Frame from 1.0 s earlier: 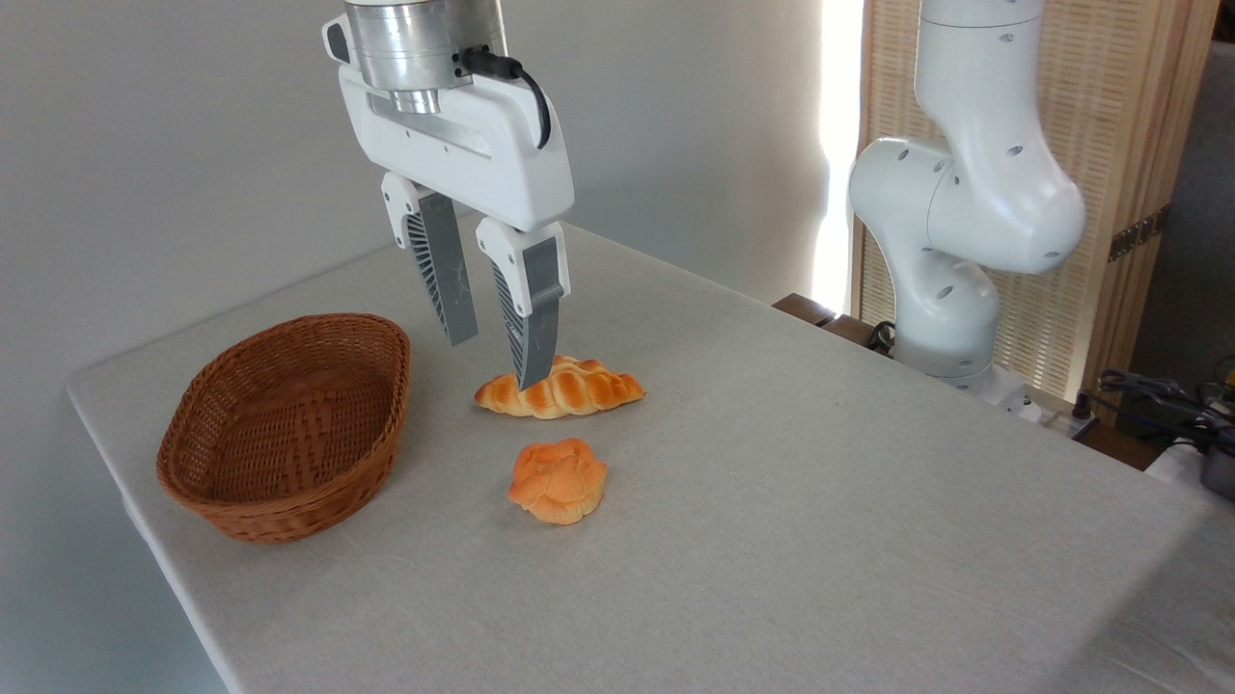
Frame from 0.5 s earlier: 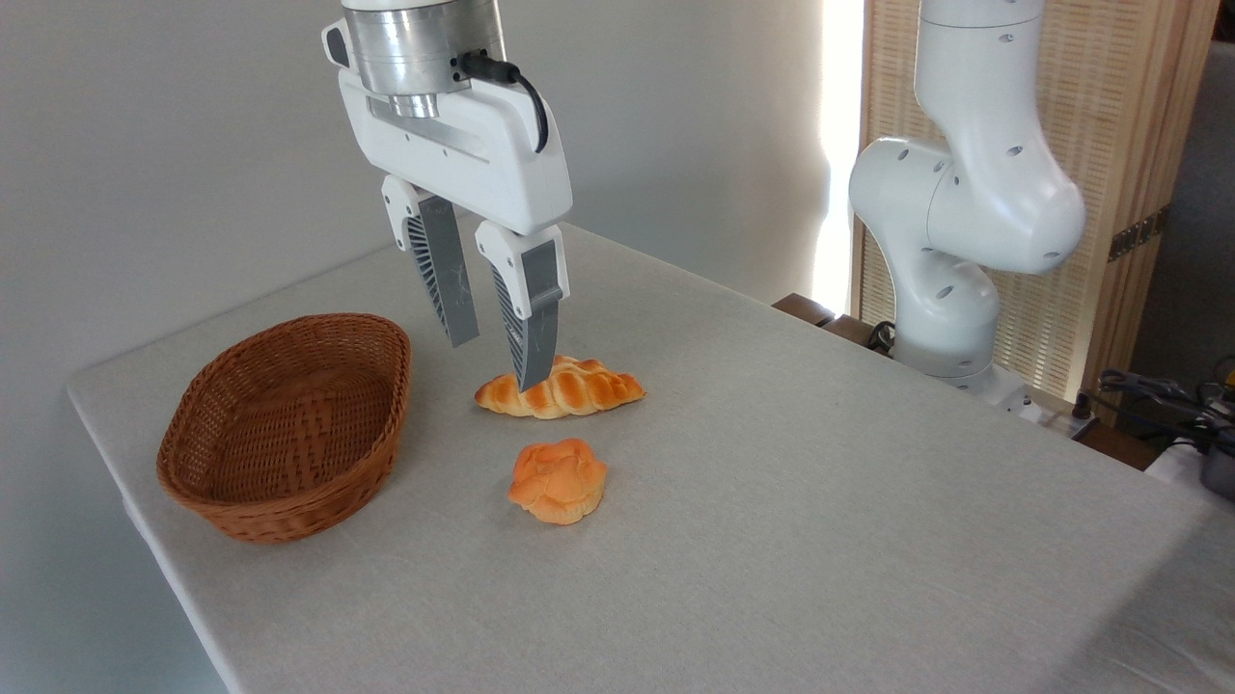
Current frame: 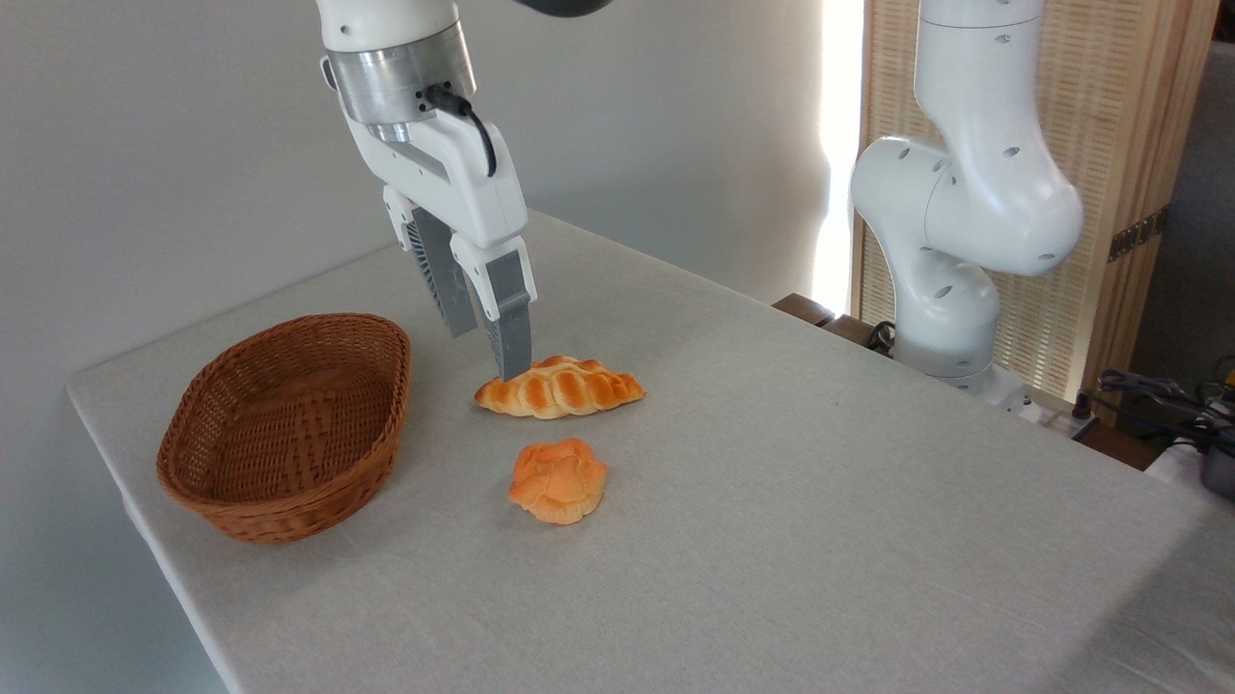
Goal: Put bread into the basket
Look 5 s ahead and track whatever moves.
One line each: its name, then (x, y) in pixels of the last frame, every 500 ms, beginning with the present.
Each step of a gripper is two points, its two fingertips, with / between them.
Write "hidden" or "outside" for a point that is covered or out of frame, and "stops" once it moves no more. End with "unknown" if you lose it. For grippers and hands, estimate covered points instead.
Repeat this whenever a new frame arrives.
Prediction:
round orange bread roll: (558, 480) (558, 480) (558, 480) (556, 480) (556, 480) (529, 457) (339, 396) (268, 442) (267, 457) stops
robot gripper: (463, 332)/(515, 374) (503, 386)/(549, 429) (542, 440)/(582, 484) (552, 457)/(583, 492) (554, 463)/(579, 490) (527, 432)/(548, 455) (350, 377)/(360, 397) (281, 422)/(287, 446) (276, 424)/(282, 458) (287, 396)/(311, 440) (358, 344)/(409, 396)

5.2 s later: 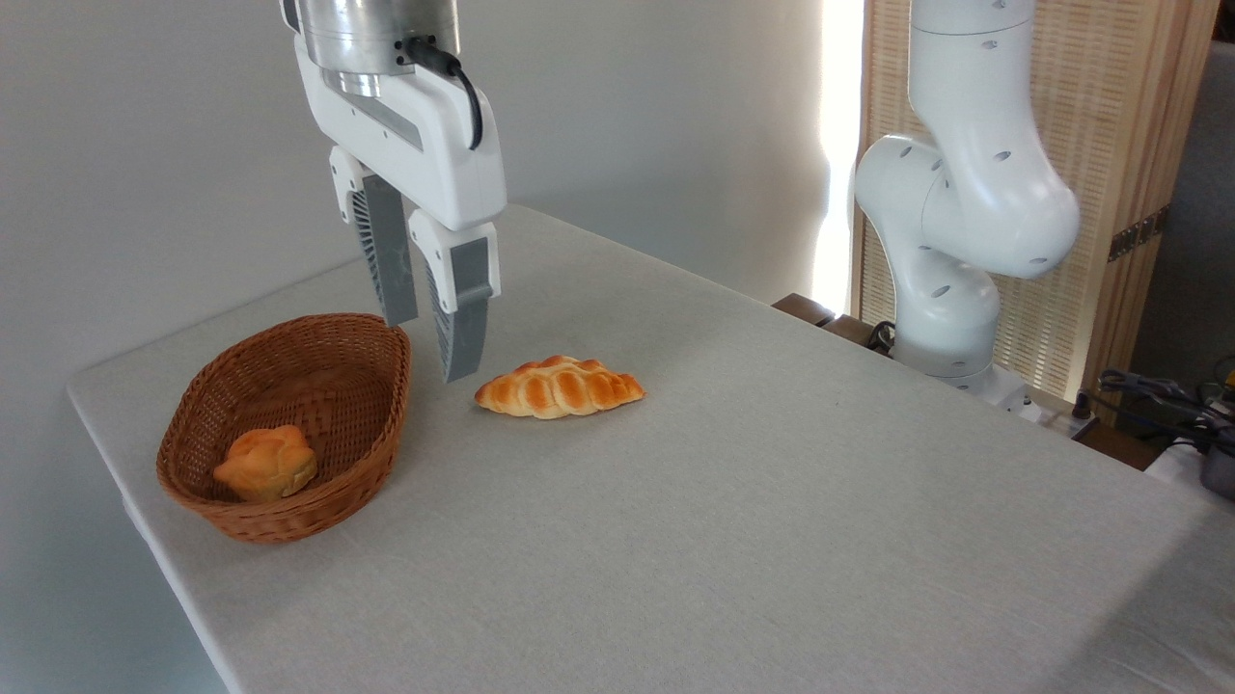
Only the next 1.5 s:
robot gripper: (399, 322)/(461, 378) (412, 316)/(468, 367) (425, 324)/(486, 374) (438, 341)/(506, 389)

